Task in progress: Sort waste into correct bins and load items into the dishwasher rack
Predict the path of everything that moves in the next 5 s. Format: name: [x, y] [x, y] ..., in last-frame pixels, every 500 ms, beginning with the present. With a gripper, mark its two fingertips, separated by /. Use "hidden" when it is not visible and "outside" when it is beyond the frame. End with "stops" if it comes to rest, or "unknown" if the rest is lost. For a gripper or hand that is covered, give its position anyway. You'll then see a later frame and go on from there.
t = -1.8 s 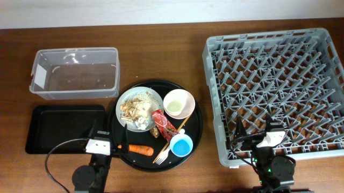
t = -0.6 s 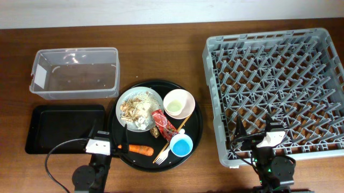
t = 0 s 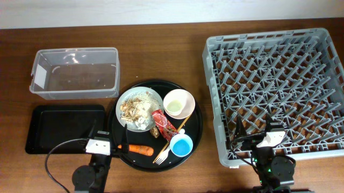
robot's left gripper: [96, 121]/[125, 125] [96, 121]/[125, 125] [94, 122]/[124, 126] [104, 115]/[131, 117] [125, 121]/[148, 122] [139, 127]/[148, 128] [142, 128]/[142, 128] [119, 87]/[120, 87] [100, 78]/[113, 77] [111, 88]/[125, 88] [146, 115]/[161, 118]
robot's right gripper: [239, 117]/[266, 116] [236, 118]/[263, 116] [241, 126]/[269, 124] [241, 129]/[270, 129] stops

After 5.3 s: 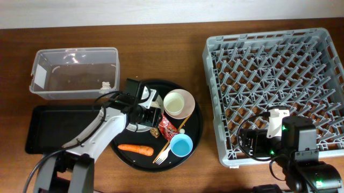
red wrapper: [166, 125] [168, 125] [167, 127] [167, 127] [167, 127] [168, 127] [169, 127] [137, 99] [101, 66] [102, 76] [98, 76]
robot's left gripper: [148, 116]/[162, 119] [157, 116]/[161, 117] [156, 118]/[161, 119] [160, 122]/[164, 123] [159, 123]/[165, 124] [161, 125]/[167, 127] [163, 127]/[163, 127] [140, 109]/[140, 109] [97, 70]/[97, 70] [94, 75]/[109, 73] [157, 95]/[170, 100]

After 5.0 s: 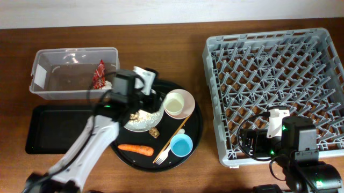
white cup: [174, 104] [176, 106] [185, 105] [190, 107] [194, 111] [198, 112] [199, 111] [215, 108] [263, 99] [308, 103] [328, 121]
robot's left gripper: [155, 93]/[167, 98] [170, 105]/[170, 105] [183, 100]/[183, 100] [180, 102]/[180, 102] [189, 110]/[189, 110] [191, 105]/[191, 105] [192, 106]/[192, 106] [183, 105]/[186, 106] [112, 107]/[118, 106] [96, 109]/[103, 107] [97, 112]/[103, 110]
robot's right gripper: [241, 131]/[270, 130] [241, 131]/[270, 130] [217, 121]/[238, 106] [202, 128]/[205, 102] [202, 127]/[202, 101] [203, 128]/[202, 103] [203, 123]/[203, 106] [202, 116]/[205, 104] [232, 109]/[246, 107] [322, 109]/[338, 121] [331, 111]/outside

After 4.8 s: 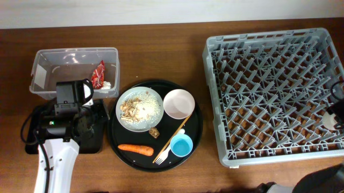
white cup: [332, 120] [320, 122] [321, 123] [322, 123] hidden hidden [322, 123] stops
blue cup: [181, 145] [181, 145] [181, 145] [181, 144] [176, 110] [178, 82] [195, 94] [240, 97] [286, 100] [311, 103] [307, 109]
robot's left gripper: [97, 112]/[103, 110] [95, 113]/[105, 109] [129, 106]/[140, 105] [173, 142]/[177, 143] [161, 85]/[161, 85] [169, 80]/[169, 80] [187, 92]/[187, 92] [178, 93]/[182, 95] [98, 104]/[105, 102] [91, 103]/[98, 101] [91, 103]/[98, 101]
robot's right gripper: [332, 113]/outside [323, 108]/[339, 127] [279, 95]/[300, 107] [262, 99]/[286, 105] [250, 98]/[273, 101] [208, 110]/[211, 88] [194, 108]/[192, 88] [196, 99]/[199, 89] [284, 81]/[297, 86] [305, 98]/[323, 110] [296, 94]/[320, 112]

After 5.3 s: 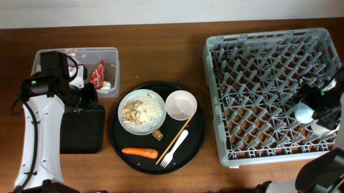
pink bowl: [181, 105] [181, 105] [181, 105] [181, 105] [181, 105] [181, 105] [182, 105] [217, 85] [288, 56] [301, 58] [266, 60]
robot's right gripper: [293, 104]/[317, 122] [295, 108]/[303, 115] [297, 107]/[305, 113] [310, 87]/[320, 95] [291, 79]/[311, 88] [195, 92]/[209, 86] [190, 99]/[197, 98] [214, 72]/[214, 72] [330, 59]/[330, 59] [298, 65]/[300, 65] [245, 77]/[264, 75]

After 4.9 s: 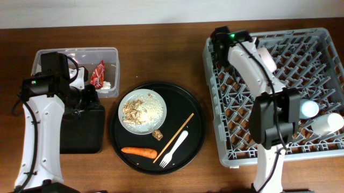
grey plate with food scraps: [142, 112] [142, 112] [142, 112] [142, 112] [142, 112] [136, 112] [133, 112] [125, 115] [107, 114] [89, 117] [82, 123]
brown food lump: [157, 135] [157, 135] [157, 135] [157, 135] [157, 135] [152, 136] [146, 140] stops
robot's left gripper: [91, 106]/[100, 103] [91, 106]/[100, 103] [122, 100]/[131, 99] [166, 115]/[174, 116] [164, 120]/[170, 121] [158, 120]/[158, 120] [157, 118]/[157, 118] [149, 126]/[149, 126] [131, 116]/[131, 116] [114, 113]/[114, 113] [104, 113]/[104, 113]
robot's right gripper: [251, 72]/[264, 71] [247, 72]/[277, 77] [239, 89]/[270, 89] stops

